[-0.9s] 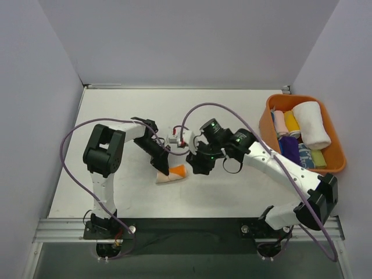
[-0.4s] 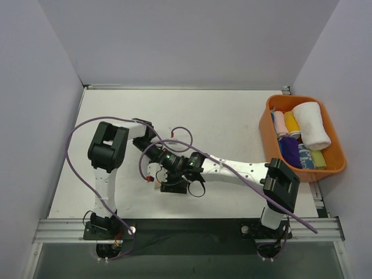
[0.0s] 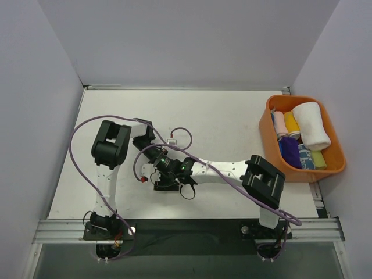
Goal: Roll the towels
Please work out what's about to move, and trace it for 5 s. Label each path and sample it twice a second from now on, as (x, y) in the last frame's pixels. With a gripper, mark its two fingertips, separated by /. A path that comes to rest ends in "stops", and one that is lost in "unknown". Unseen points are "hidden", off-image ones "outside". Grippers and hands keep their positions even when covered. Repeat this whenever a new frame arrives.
rolled peach, orange and green towel: hidden (168, 184) (176, 181) (190, 159) (219, 130) (271, 110) (295, 113) (310, 135) (320, 151) (324, 156) (321, 156)
robot's left gripper: (165, 179)/(165, 179) (164, 179)/(164, 179) (153, 164)/(154, 166) (133, 137)/(142, 149) (126, 135)/(141, 147) (130, 137)/(145, 145) (130, 136)/(144, 143) (133, 142)/(148, 150) (135, 145)/(149, 154) stops
robot's right gripper: (170, 184)/(170, 171) (171, 183)/(171, 176) (175, 182)/(175, 178) (193, 166)/(195, 164) (212, 134)/(214, 133) (268, 114)/(272, 114) (294, 116)/(298, 116) (312, 141)/(317, 141) (324, 158)/(329, 158) (329, 162)/(334, 162) (325, 161)/(330, 161)

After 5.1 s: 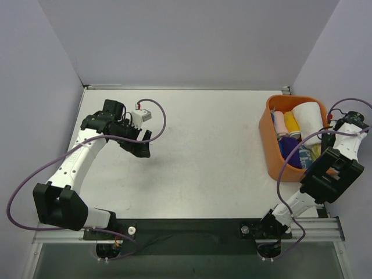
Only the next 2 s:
robot's left gripper: (136, 146)/(150, 155) (137, 145)/(150, 154) (138, 146)/(151, 155) (139, 145)/(153, 152) (116, 141)/(131, 142)
robot's right gripper: (324, 161)/(329, 161) (319, 164)/(328, 165) (320, 160)/(337, 162) (310, 148)/(333, 150) (250, 132)/(269, 128)

